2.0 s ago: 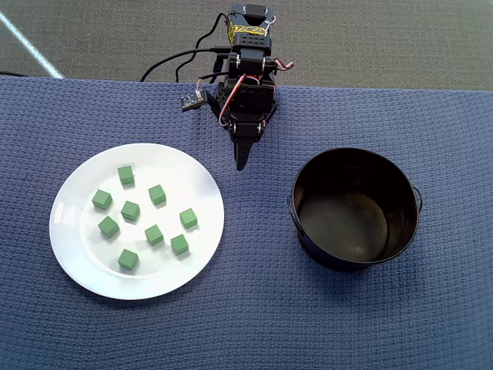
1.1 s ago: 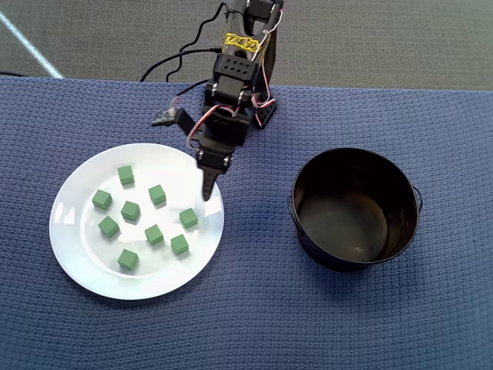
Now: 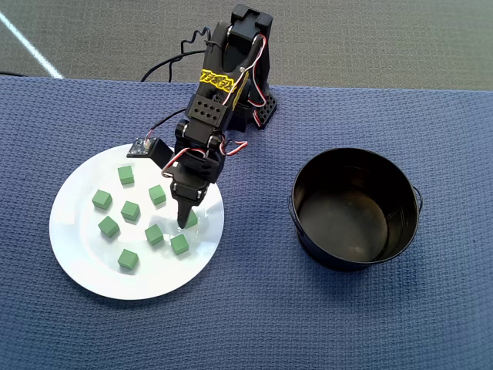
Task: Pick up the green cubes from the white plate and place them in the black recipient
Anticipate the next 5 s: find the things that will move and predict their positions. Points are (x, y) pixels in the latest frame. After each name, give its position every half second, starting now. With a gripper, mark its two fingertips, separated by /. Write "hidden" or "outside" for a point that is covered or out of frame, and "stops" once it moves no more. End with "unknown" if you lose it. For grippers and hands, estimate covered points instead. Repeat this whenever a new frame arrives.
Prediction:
green cube: (189, 218) (189, 218) (188, 229) (188, 229) (186, 230) (187, 227) (186, 227) (189, 220) (267, 172) (308, 201) (350, 231)
gripper: (192, 208)/(186, 221) (186, 195)/(189, 211) (179, 208)/(184, 224) (188, 204)/(193, 219) (183, 216)/(187, 229) (181, 219)/(184, 229) (181, 222)/(183, 229) (184, 218)/(185, 220) (263, 175)/(264, 177) (329, 205)/(331, 207) (333, 193)/(353, 209)

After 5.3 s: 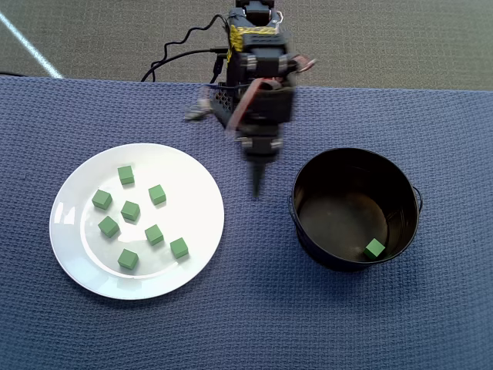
green cube: (157, 194) (157, 194) (157, 194) (157, 195) (157, 195) (202, 189) (291, 197) (349, 210) (353, 214) stops
gripper: (253, 191)/(254, 196) (171, 186)/(172, 193) (162, 183)/(169, 200) (157, 186)/(165, 205) (151, 189)/(152, 192) (173, 186)/(173, 188) (292, 190)/(293, 191) (350, 203)/(352, 205) (314, 197)/(337, 224) (187, 181)/(200, 215) (159, 171)/(176, 202)

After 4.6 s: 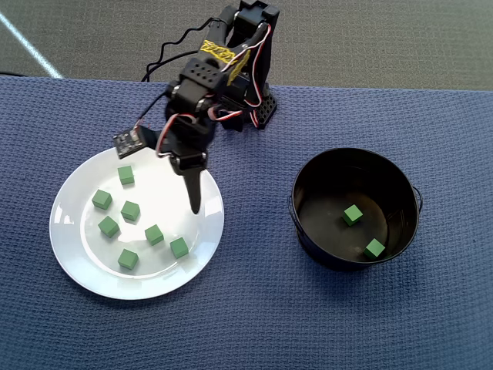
green cube: (352, 215) (352, 215) (352, 215) (352, 215) (352, 215) (352, 215) (352, 215) (352, 215) (352, 215) (358, 210) (369, 203)
green cube: (126, 175) (126, 175) (126, 175) (126, 175) (126, 175) (134, 174) (173, 169) (259, 165) (330, 186) (336, 212) (320, 232)
gripper: (179, 177)/(193, 211) (154, 172)/(171, 202) (145, 169)/(160, 195) (138, 158)/(151, 181) (124, 164)/(134, 183) (116, 167)/(118, 171) (144, 170)/(144, 173) (258, 157)/(260, 159) (335, 197)/(337, 198) (329, 192)/(349, 212) (202, 208)/(199, 230)

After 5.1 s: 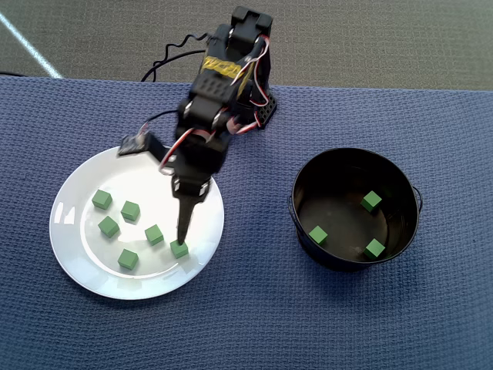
green cube: (180, 247) (180, 247) (179, 247) (179, 246) (189, 240) (238, 214) (292, 195) (354, 208) (363, 230) stops
gripper: (187, 212)/(184, 239) (169, 222)/(166, 251) (173, 227)/(180, 251) (174, 240)/(182, 260) (176, 241)/(177, 243) (181, 210)/(181, 212) (301, 196)/(302, 198) (351, 203)/(354, 206) (326, 205)/(357, 237) (199, 226)/(196, 253) (171, 209)/(182, 234)

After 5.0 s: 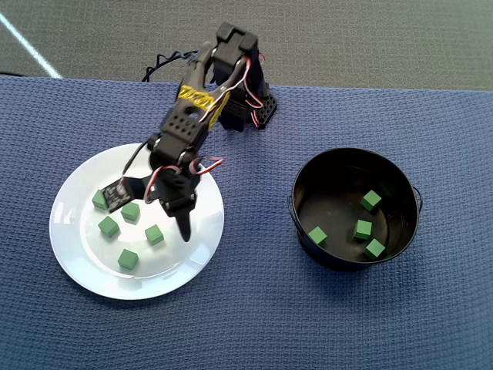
green cube: (154, 235) (154, 235) (153, 234) (151, 233) (149, 231) (201, 210) (289, 176) (336, 194) (348, 212) stops
gripper: (171, 209)/(182, 234) (146, 218)/(158, 241) (144, 225)/(153, 243) (144, 227)/(151, 242) (140, 232)/(141, 234) (164, 208)/(164, 211) (280, 181)/(281, 182) (339, 195)/(341, 196) (319, 198)/(345, 222) (193, 208)/(187, 222) (138, 191)/(126, 206)

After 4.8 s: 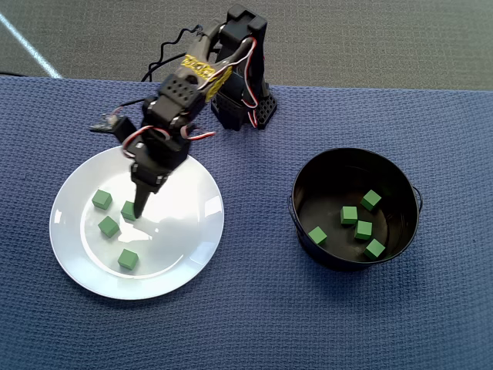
green cube: (130, 211) (130, 211) (130, 211) (131, 212) (138, 210) (155, 202) (266, 207) (340, 214) (351, 232) (351, 244) (351, 244)
green cube: (109, 227) (109, 227) (109, 227) (102, 225) stops
gripper: (154, 197)/(143, 212) (135, 195)/(122, 213) (129, 204)/(119, 220) (135, 206)/(127, 221) (135, 207)/(134, 210) (141, 200)/(139, 202) (271, 211)/(271, 213) (350, 217)/(352, 219) (339, 211)/(364, 235) (193, 206)/(189, 218) (154, 211)/(142, 228)

